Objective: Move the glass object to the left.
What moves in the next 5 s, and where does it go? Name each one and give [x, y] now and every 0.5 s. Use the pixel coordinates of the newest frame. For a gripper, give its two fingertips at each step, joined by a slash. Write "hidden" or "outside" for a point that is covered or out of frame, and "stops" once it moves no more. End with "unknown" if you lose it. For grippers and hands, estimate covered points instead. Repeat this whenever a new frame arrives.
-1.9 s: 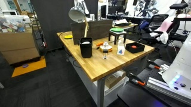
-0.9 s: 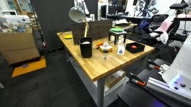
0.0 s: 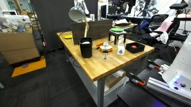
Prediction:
gripper: [128, 13]/[119, 14] [128, 14]/[119, 15] [122, 21]/[114, 22] [120, 22]/[112, 23] [120, 22]/[112, 23] [113, 27]/[105, 27] [112, 29]/[102, 29] [111, 31]/[102, 30] [112, 35]/[102, 35] [112, 35]/[102, 35] [111, 39]/[101, 38]

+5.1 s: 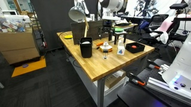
clear glass bottle: [105, 51] [105, 51] [105, 51] [105, 51] [105, 51] [105, 51] [106, 48] [111, 49] [109, 48] [104, 48] [99, 48]
gripper: [110, 40]/[101, 40] [111, 42]/[101, 42] [111, 44]/[102, 44] [110, 46]/[101, 46] [108, 47]/[103, 47] [108, 47]/[103, 47] [109, 45]/[104, 45] [114, 45]/[110, 46] [112, 44]/[108, 45] [107, 44]/[103, 45] [102, 45]/[98, 46]

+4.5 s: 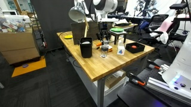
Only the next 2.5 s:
clear glass bottle: [104, 48] [99, 48] [94, 48] [93, 51] [93, 54] [92, 56]
gripper: [107, 44]/[103, 45] [102, 45]/[98, 46] [96, 43]/[93, 45] [95, 47]/[92, 49] [94, 51]/[91, 53] [94, 47]/[89, 49]

